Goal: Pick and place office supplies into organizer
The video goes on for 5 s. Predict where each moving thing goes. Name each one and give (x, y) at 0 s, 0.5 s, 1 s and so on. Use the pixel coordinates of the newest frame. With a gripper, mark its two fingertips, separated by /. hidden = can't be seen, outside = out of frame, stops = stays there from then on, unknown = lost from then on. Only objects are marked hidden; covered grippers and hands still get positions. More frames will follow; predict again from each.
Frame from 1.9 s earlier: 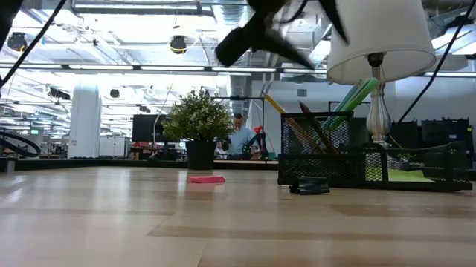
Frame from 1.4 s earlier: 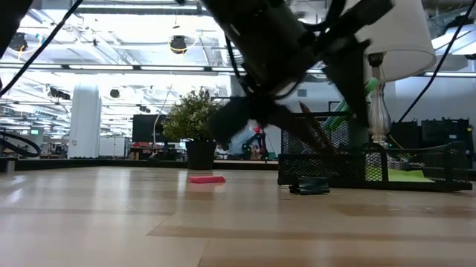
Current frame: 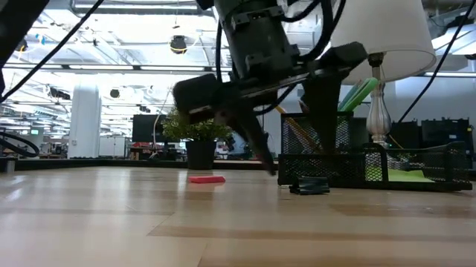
robot's left gripper: (281, 171)/(333, 151) (275, 193)/(350, 164) (271, 214)/(347, 188) (279, 215)/(321, 202) (291, 204)/(332, 188) (279, 221)/(330, 202) (280, 215)/(336, 200) (281, 215)/(330, 200) (279, 216)/(313, 210) (275, 222)/(312, 216) (286, 221)/(312, 217)

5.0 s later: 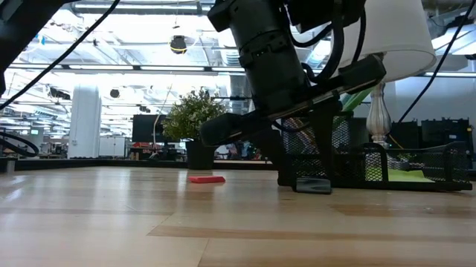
black binder clip: (313, 185) (276, 134) (291, 142) (307, 150) (313, 144) (318, 146) (319, 167) stops
black mesh desk organizer: (368, 157) (351, 158) stops
robot's left gripper: (286, 221)/(312, 217) (269, 139)/(287, 138) (287, 126)/(303, 124) (299, 147)/(318, 143) (303, 153)/(324, 147) (309, 135)/(333, 128) (299, 140)/(331, 129) (217, 125)/(246, 132) (214, 62)/(237, 64) (132, 61)/(154, 51) (144, 76)/(168, 64)

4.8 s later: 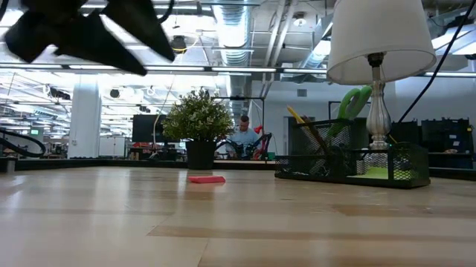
robot's left gripper: (144, 77)/(169, 64) (141, 78)/(166, 65) (127, 91)/(151, 84) (110, 67)/(126, 71) (88, 94)/(103, 83) (188, 155)/(202, 149) (184, 162)/(203, 165) (184, 186)/(201, 186) (209, 185)/(227, 183) (204, 195)/(223, 194) (198, 194)/(217, 193)
robot's right gripper: outside outside outside outside (277, 24)/(284, 38) (259, 26)/(266, 40) stops

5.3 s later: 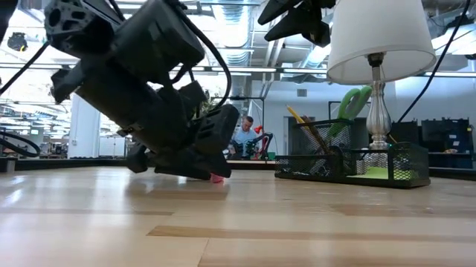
pink eraser: (213, 176) (207, 175) (261, 105) (299, 112) (305, 134) (300, 157) (298, 162) stops
robot's left gripper: (199, 193)/(217, 193) (212, 188)/(213, 188) (279, 100)/(279, 100) (307, 112)/(308, 111) (316, 139)/(316, 140) (304, 152)/(308, 154) (276, 81)/(281, 82) outside (110, 19)/(112, 3) (96, 62)/(99, 49) (95, 83)/(99, 71)
robot's right gripper: (262, 24)/(267, 38) (261, 23)/(266, 37) outside/(253, 15) outside outside outside outside outside outside outside (388, 26)/(379, 39)

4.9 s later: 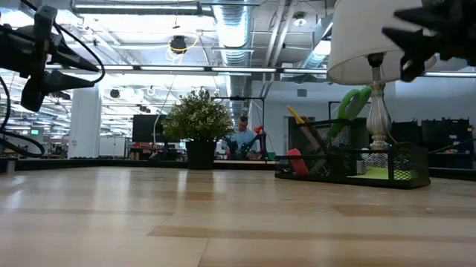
robot's left gripper: (95, 84)/(99, 71) (96, 83)/(98, 73) (95, 93)/(93, 85) (95, 82)/(90, 72) (52, 11)/outside (85, 33)/(59, 20) (103, 45)/(86, 35) stops
robot's right gripper: (400, 6)/(388, 21) (382, 55)/(375, 65) stops

